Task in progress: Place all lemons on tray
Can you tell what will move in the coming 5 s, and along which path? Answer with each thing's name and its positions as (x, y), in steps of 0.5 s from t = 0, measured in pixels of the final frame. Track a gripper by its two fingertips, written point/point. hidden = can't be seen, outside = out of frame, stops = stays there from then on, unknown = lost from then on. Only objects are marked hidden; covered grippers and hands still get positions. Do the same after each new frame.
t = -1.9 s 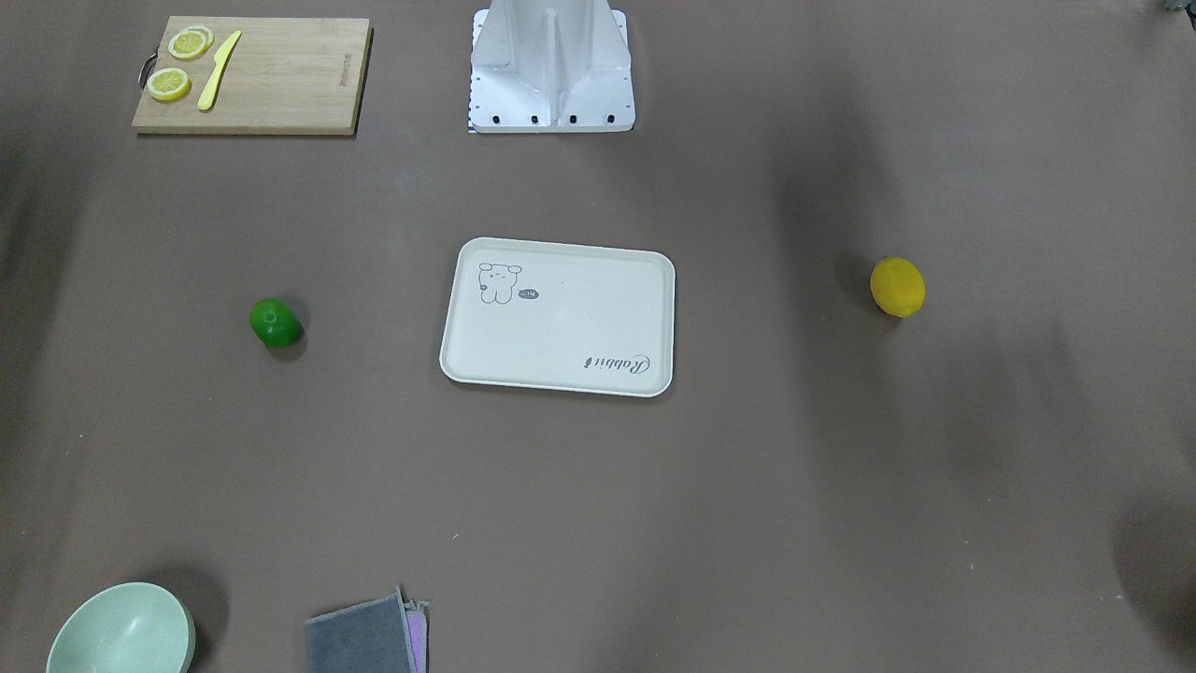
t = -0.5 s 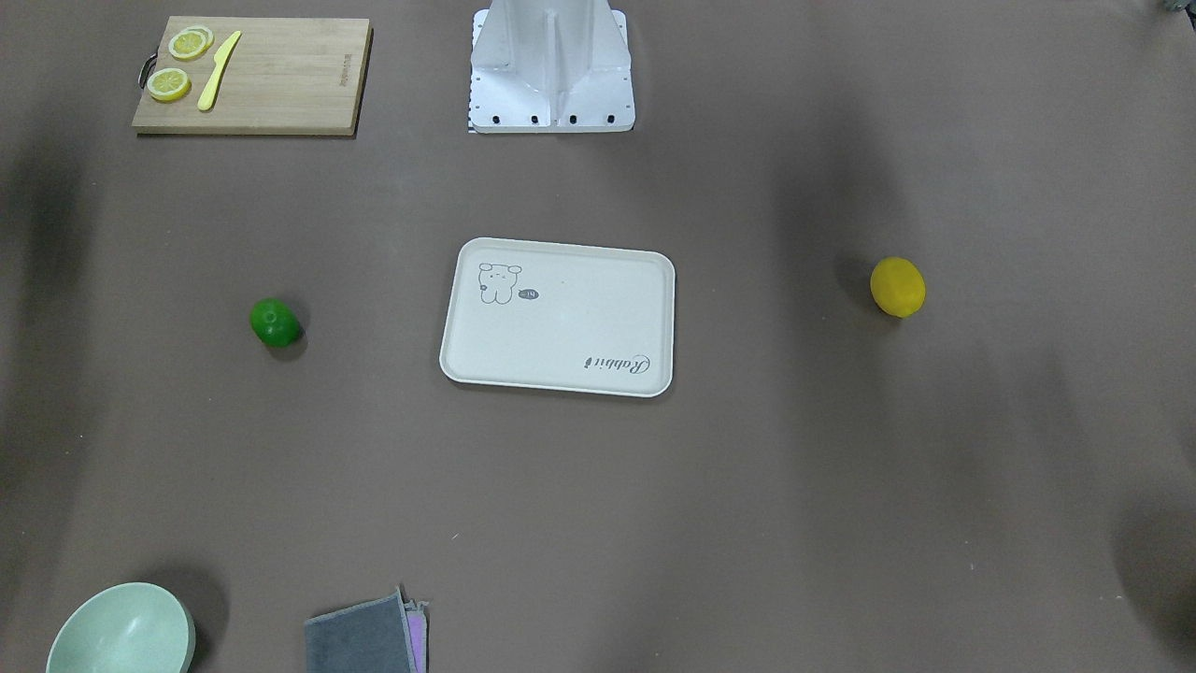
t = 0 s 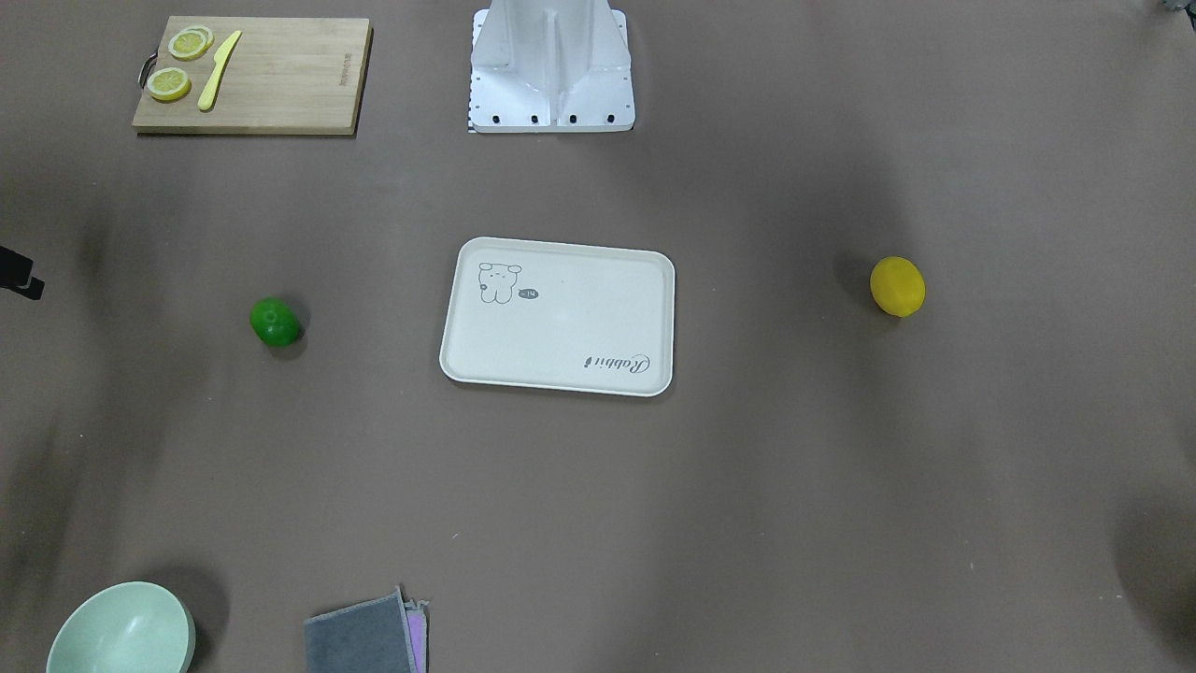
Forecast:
green lime: (275, 322) (275, 322) (275, 322) (275, 322) (279, 323) (284, 325) (325, 320) (398, 310) (455, 304) (481, 307) (495, 308)
robot's left gripper: outside (1169, 222)/(1095, 229) (1056, 240)/(984, 248) (993, 230)/(928, 237) (968, 238)/(910, 245) (950, 267)/(895, 276) (932, 279)/(877, 289) (917, 282)/(877, 290) (913, 281)/(877, 287) (919, 272)/(884, 278) (952, 254)/(913, 260)
robot's right gripper: (35, 287)/outside (167, 296)/(92, 300) (260, 313)/(189, 325) (296, 316)/(229, 332) (304, 312)/(238, 327) (304, 312)/(261, 322) (325, 314)/(286, 325) (424, 302)/(385, 314) (487, 286)/(450, 297) (512, 290)/(472, 303) (495, 307)/(431, 327)

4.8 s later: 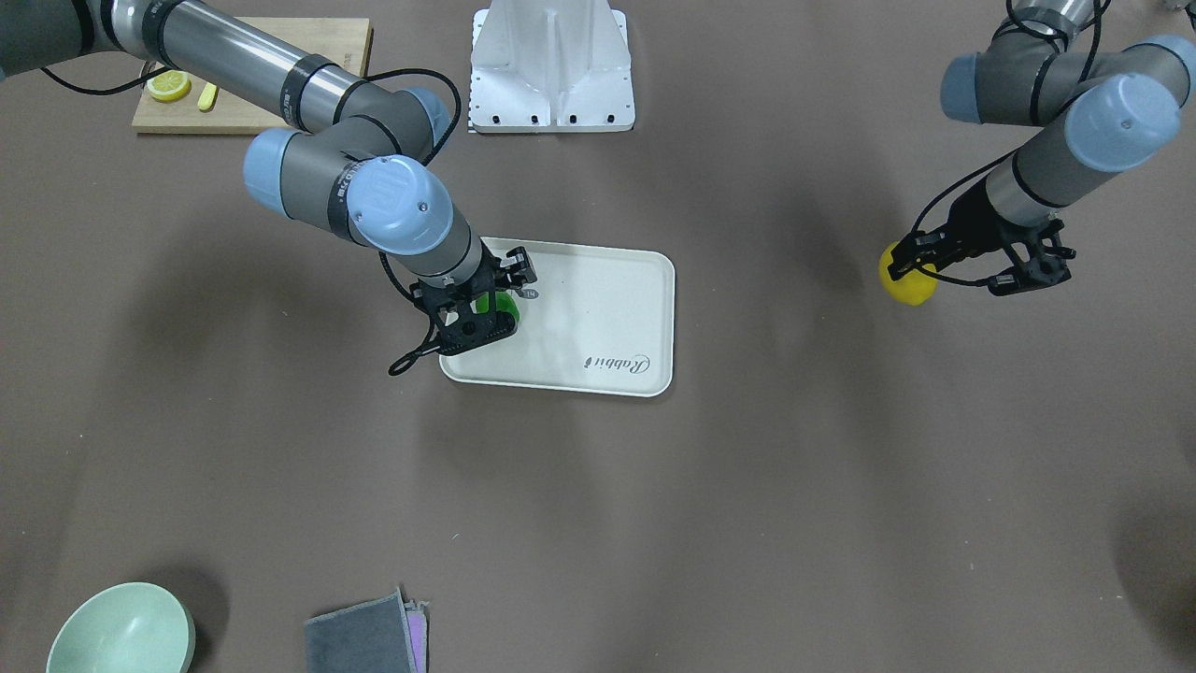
yellow lemon: (908, 273) (881, 261) (848, 253) (759, 279) (670, 305) (609, 319) (604, 311) stops
robot's left gripper: (940, 263)/(904, 269) (944, 241)/(901, 249) (876, 238)/(827, 249) (781, 268)/(733, 280) (665, 310)/(621, 320) (632, 310)/(589, 319) (622, 303)/(581, 310) (639, 297)/(578, 306) (709, 302)/(643, 312) (875, 289)/(806, 294) (1041, 268)/(969, 266)
robot's right gripper: (515, 294)/(456, 314) (432, 322)/(368, 344) (297, 308)/(233, 340) (141, 289)/(65, 319) outside outside outside outside outside stops

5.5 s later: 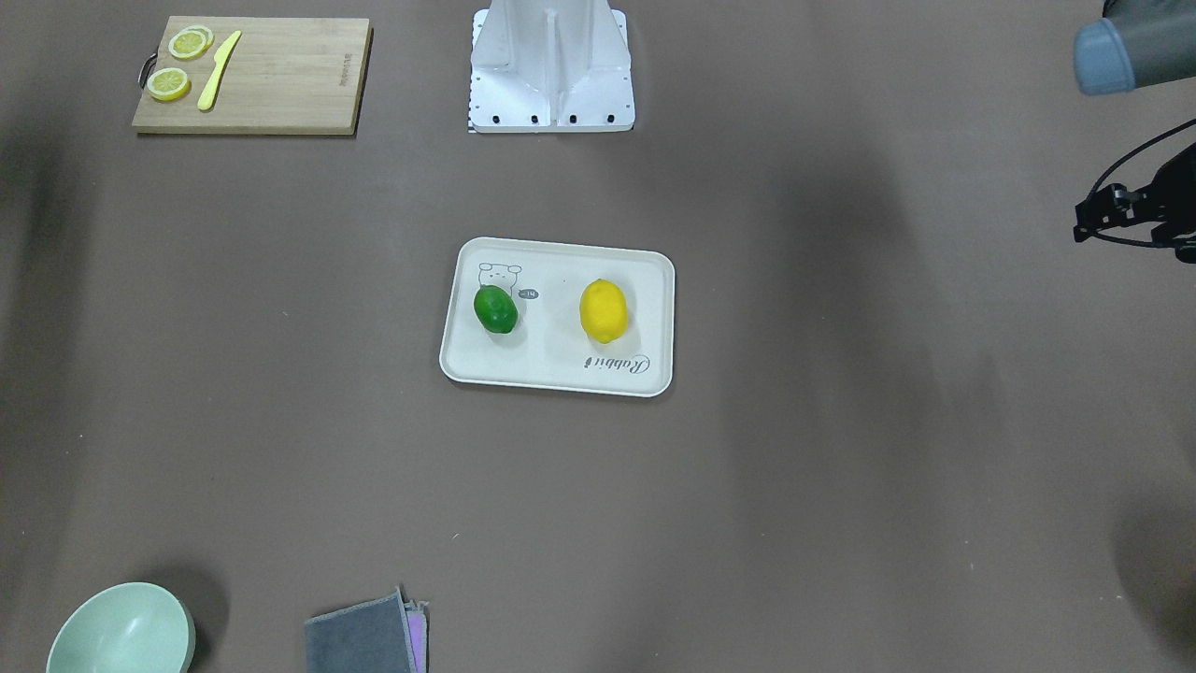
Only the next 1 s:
robot's left gripper: (1153, 239)/(1081, 236) outside/(1161, 197) outside

